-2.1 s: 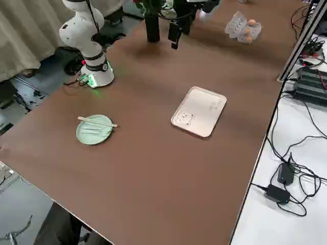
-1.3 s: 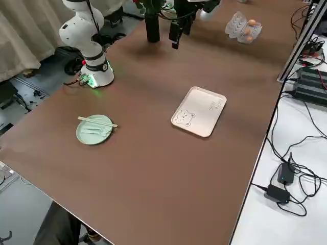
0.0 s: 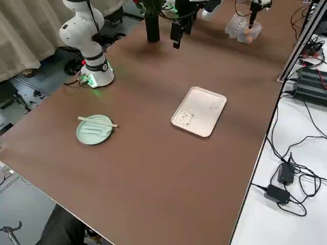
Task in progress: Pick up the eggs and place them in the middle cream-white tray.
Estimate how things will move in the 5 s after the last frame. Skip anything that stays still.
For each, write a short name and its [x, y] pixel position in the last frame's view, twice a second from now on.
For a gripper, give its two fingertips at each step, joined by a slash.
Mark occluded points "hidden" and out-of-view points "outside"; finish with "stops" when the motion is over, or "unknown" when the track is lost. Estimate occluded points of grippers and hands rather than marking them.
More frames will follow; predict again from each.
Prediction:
brown egg: [247, 31] [247, 31] [247, 31] [244, 33] [237, 38] [228, 49] [222, 60] [224, 62] [226, 63] stops
left gripper: [176, 48]/[188, 34] [176, 48]/[188, 34] [176, 48]/[188, 34] [176, 48]/[188, 34] [177, 48]/[188, 34] [177, 48]/[188, 34] [179, 48]/[190, 35] [191, 49]/[200, 36] [203, 50]/[210, 38] [213, 52]/[220, 40] [218, 55]/[225, 45]
right gripper: [250, 29]/[252, 23] [250, 30]/[252, 24] [250, 31]/[252, 26] [246, 34]/[248, 29] [237, 41]/[239, 36] [229, 53]/[230, 47] [225, 60]/[226, 55] [236, 48]/[237, 43] [247, 37]/[249, 31] [256, 28]/[257, 22] [255, 32]/[252, 25]

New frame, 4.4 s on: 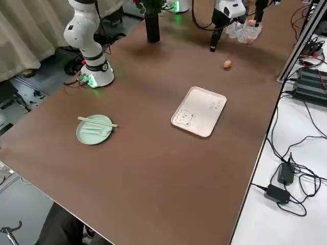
brown egg: [227, 64] [227, 64] [227, 64] [227, 64] [227, 64] [227, 64] [227, 64] [227, 64] [227, 64] [224, 65] [219, 66]
brown egg: [249, 38] [249, 38] [249, 38] [249, 38] [249, 38] [249, 38] [250, 37] [254, 29] [257, 22] stops
left gripper: [213, 51]/[219, 39] [217, 54]/[224, 44] [221, 58]/[229, 49] [223, 61]/[231, 53] [225, 65]/[233, 57] [226, 68]/[234, 60] [225, 69]/[232, 61] [225, 70]/[230, 62] [225, 70]/[230, 63] [222, 70]/[226, 63] [217, 71]/[221, 64]
right gripper: [256, 27]/[258, 21] [255, 31]/[253, 25] [254, 35]/[249, 28] [253, 38]/[247, 31] [252, 39]/[246, 33] [251, 40]/[246, 35] [252, 39]/[248, 34] [256, 32]/[252, 27] [259, 25]/[255, 20] stops

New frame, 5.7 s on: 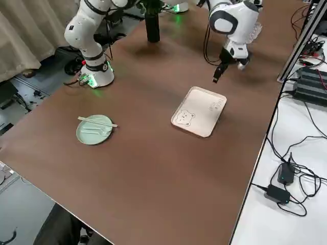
brown egg: [216, 78] [208, 95] [200, 113] [196, 122] [196, 124] stops
brown egg: hidden hidden [226, 59] [224, 60] [221, 61] hidden hidden hidden [218, 65] stops
left gripper: [215, 82]/[219, 75] [207, 100]/[210, 92] [199, 118]/[202, 110] [196, 128]/[199, 119] [197, 126]/[201, 116] [202, 115]/[205, 105] [207, 100]/[212, 91] [212, 84]/[219, 76] [217, 68]/[226, 61] stops
right gripper: outside outside [229, 61]/[223, 57] [227, 62]/[221, 58] [226, 61]/[220, 57] [230, 57]/[224, 53] [237, 47]/[233, 42] [245, 35]/[243, 30] [253, 23]/[254, 18] [254, 23]/[255, 18] [252, 26]/[254, 20]

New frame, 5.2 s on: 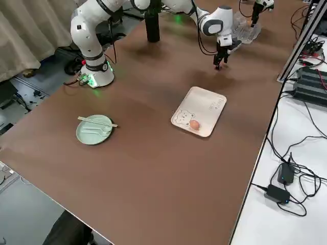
brown egg: [218, 65] [218, 64] [219, 64] [219, 64] [219, 63] [218, 70] [217, 77] [215, 86] [210, 99] [205, 112] [203, 117]
brown egg: [251, 23] [253, 20] [255, 17] [257, 13] [260, 10] [258, 14] [257, 18] [252, 26] [241, 40] [229, 54] hidden
left gripper: [217, 69]/[226, 63] [217, 69]/[224, 63] [216, 69]/[223, 63] [217, 69]/[223, 63] [217, 68]/[223, 63] [216, 75]/[221, 69] [215, 82]/[220, 75] [212, 91]/[217, 84] [208, 104]/[212, 96] [204, 117]/[206, 109] [202, 123]/[205, 114]
right gripper: [252, 27]/[253, 21] [254, 23]/[256, 18] [257, 20]/[258, 14] [259, 17]/[259, 12] [262, 14]/[261, 9] [261, 17]/[259, 12] [260, 20]/[256, 15] [255, 27]/[250, 23] [243, 42]/[238, 37] [232, 56]/[226, 51] [226, 64]/[219, 58]

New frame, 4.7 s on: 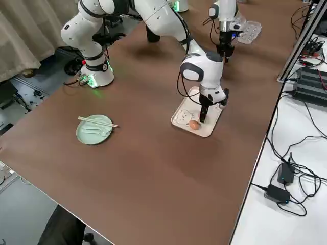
brown egg: [225, 59] hidden hidden [228, 70] stops
left gripper: [202, 122]/[204, 114] [202, 123]/[205, 114] [205, 107]/[210, 97] [210, 88]/[216, 77] [216, 80]/[225, 73] [221, 74]/[233, 68] [222, 72]/[234, 66] [223, 73]/[234, 67] [224, 74]/[233, 68] stops

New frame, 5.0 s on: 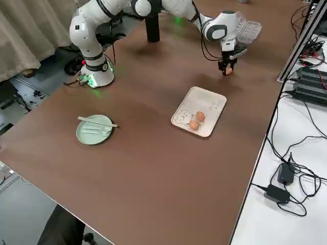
brown egg: [228, 70] [224, 73] [220, 77] [216, 86] [212, 95] [208, 102] [208, 103] [205, 102] [202, 100] [201, 99] [199, 98]
left gripper: [225, 75]/[232, 69] [221, 78]/[228, 72] [217, 81]/[223, 75] [214, 90]/[219, 84] [210, 99]/[214, 93] [207, 107]/[211, 99] [208, 106]/[211, 98] [208, 102]/[213, 93] [205, 95]/[212, 85] [193, 77]/[202, 66] [180, 59]/[193, 46]

